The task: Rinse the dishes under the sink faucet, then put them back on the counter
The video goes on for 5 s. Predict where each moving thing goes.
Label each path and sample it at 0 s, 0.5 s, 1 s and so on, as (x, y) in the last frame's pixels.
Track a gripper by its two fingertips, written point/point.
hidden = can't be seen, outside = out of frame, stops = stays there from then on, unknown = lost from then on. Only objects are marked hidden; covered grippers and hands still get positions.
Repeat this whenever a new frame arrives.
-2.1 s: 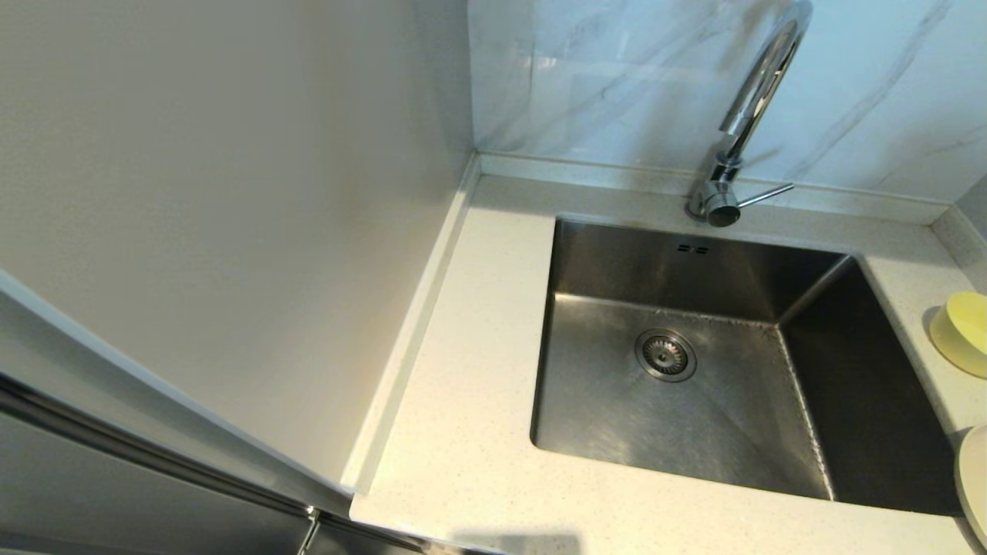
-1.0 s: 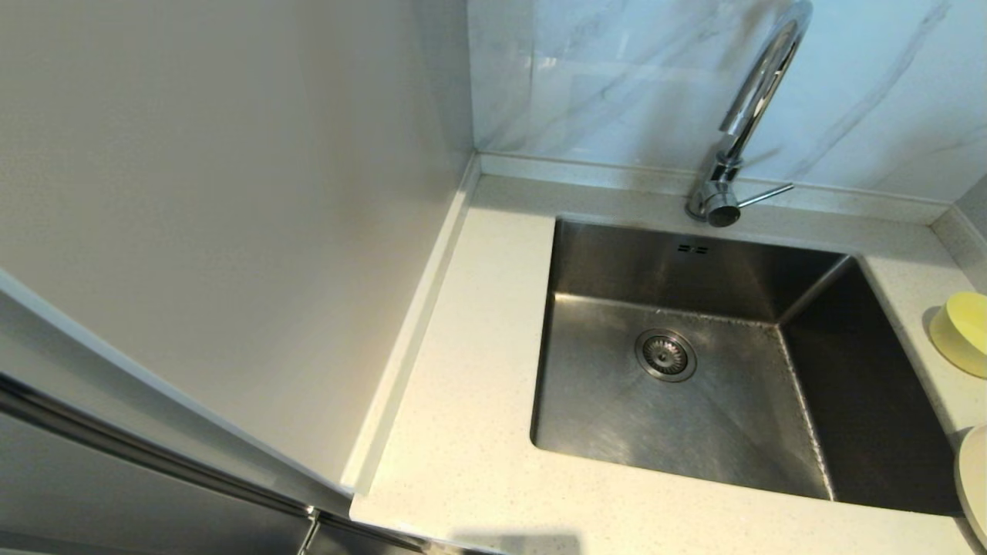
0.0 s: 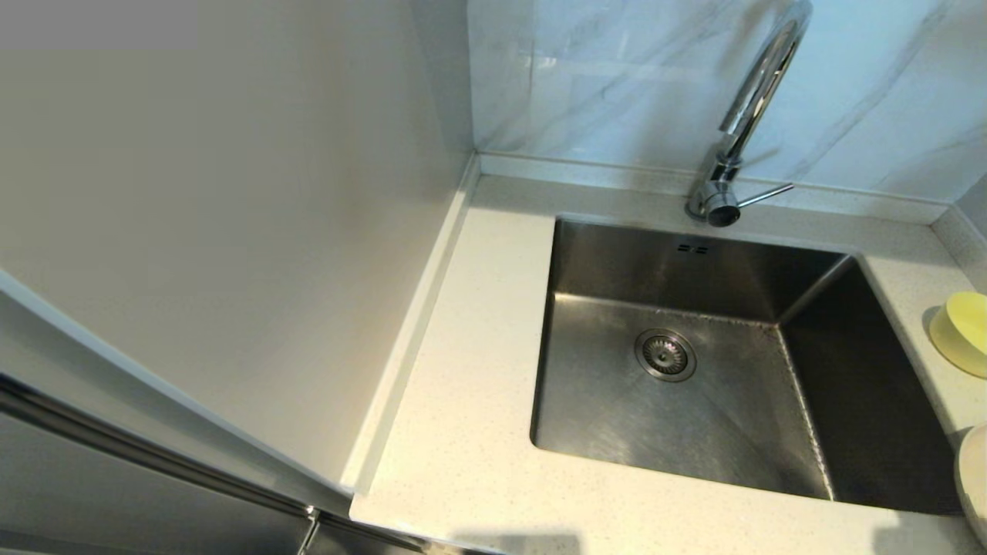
robot's right gripper: outside outside (906, 135)/(909, 135) (838, 156)/(840, 156) (794, 168)/(795, 168) (781, 180)/(783, 180) (798, 216)/(800, 215) (983, 188)/(985, 188) outside outside outside

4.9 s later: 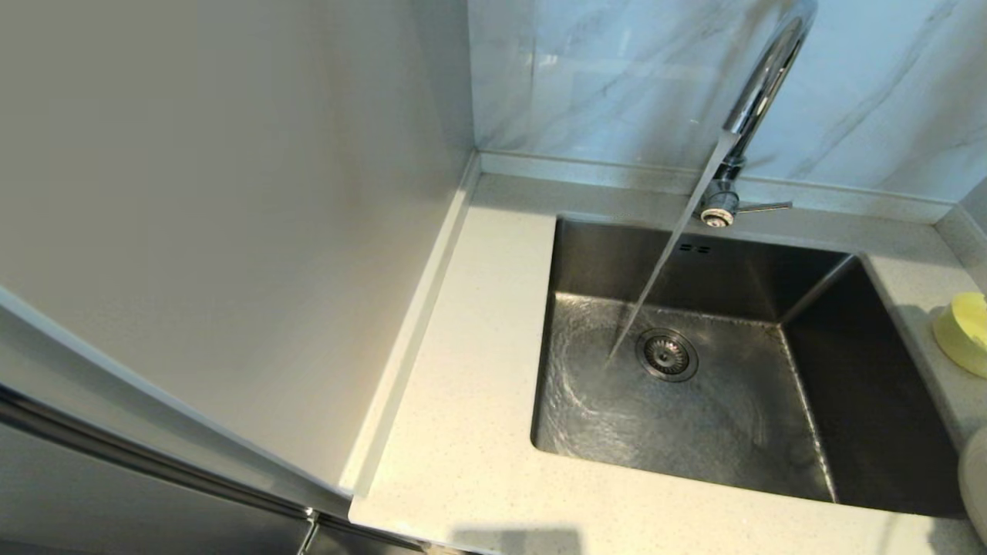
yellow bowl: (970, 335) (970, 335) (970, 335) (970, 335) (970, 335) (974, 336) (969, 332) (878, 328) (789, 301) (735, 269) (711, 257)
robot's right gripper: outside (971, 303)/outside (914, 335)/outside (902, 323)/(985, 336) (903, 316)/(985, 331) (934, 327)/(961, 332) (939, 329)/(941, 329) (854, 306)/(856, 307) (764, 291)/(766, 291) (700, 264)/(701, 264) (682, 243)/(684, 243)

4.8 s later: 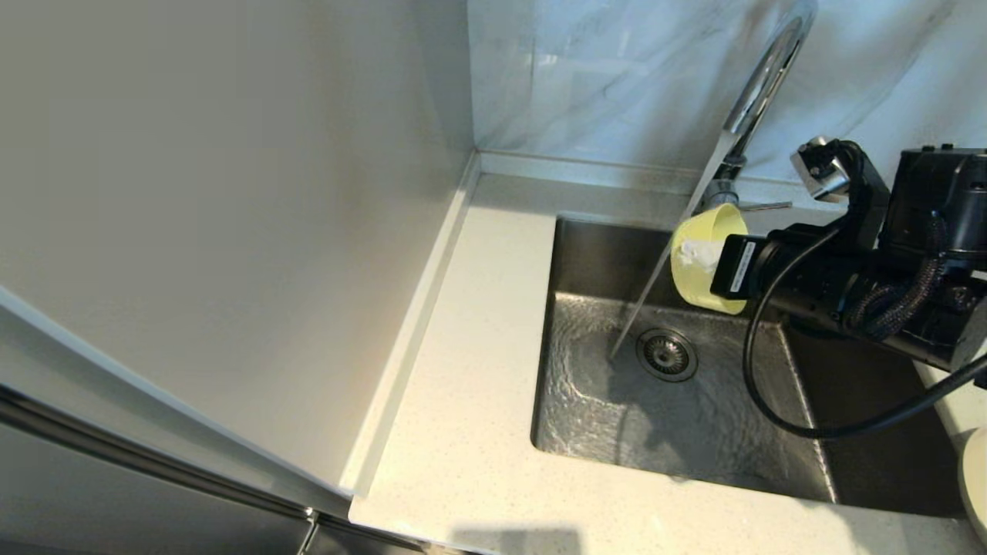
yellow bowl: (713, 259) (709, 254) (706, 248) (682, 252) (662, 252) (682, 260) (715, 272) (751, 281) (816, 248) (879, 215) (901, 197)
robot's right gripper: (687, 252)/(688, 252) (679, 238)/(681, 238) (680, 237)/(682, 238) (657, 243)/(659, 243) (633, 244)/(635, 244) (640, 245)/(642, 245) (670, 272)/(672, 272) (742, 247)/(743, 248) (826, 225)/(826, 227) (921, 180)/(919, 182) (890, 201)/(888, 203)

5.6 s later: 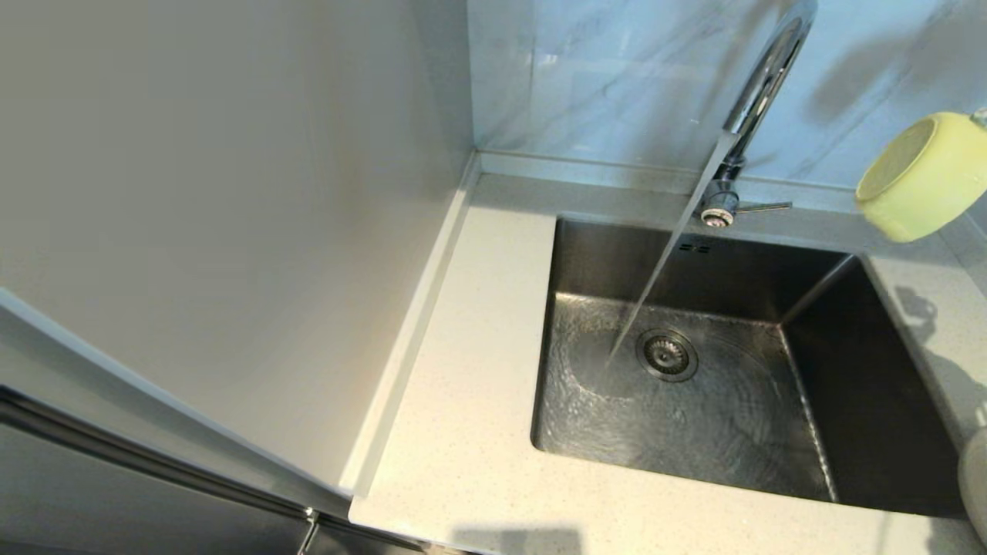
yellow bowl: (927, 176) (936, 245) (955, 271) (959, 266) (968, 278) (970, 288) stops
robot's right gripper: (972, 121)/(970, 123) (939, 209)/(939, 210) (924, 263)/(926, 263) (922, 254)/(924, 254) (943, 286)/(945, 285) (937, 296)/(939, 296) (930, 291)/(942, 291) (916, 278)/(974, 279) outside outside outside

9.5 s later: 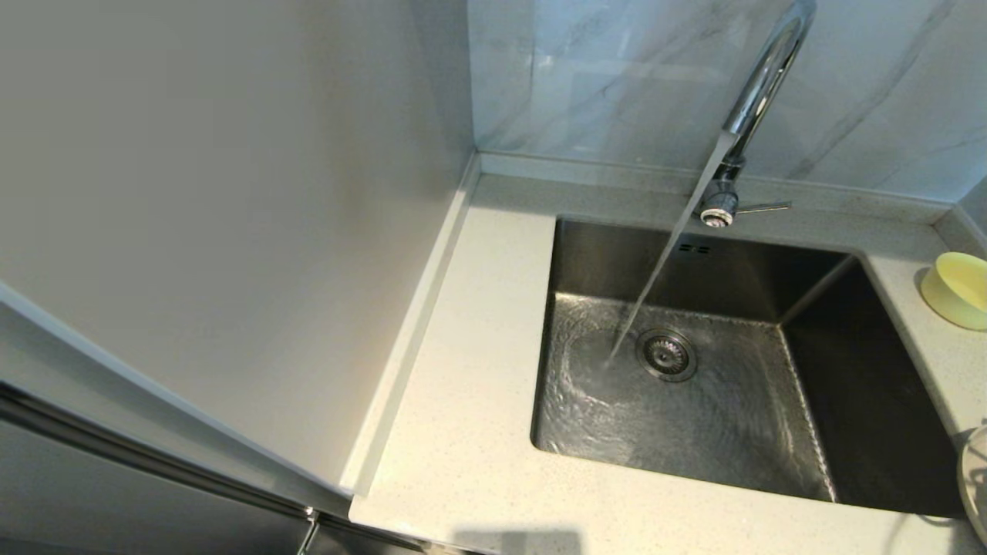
wooden chopsticks: hidden hidden hidden hidden hidden (945, 413) (871, 378) (777, 334) (724, 320) (700, 318) (692, 316)
robot's right gripper: outside outside outside outside outside (964, 426)/(975, 427) (853, 396)/(863, 395) (755, 341)/(764, 340) (713, 332)/(721, 331) (696, 330)/(703, 329) (687, 332)/(695, 332)

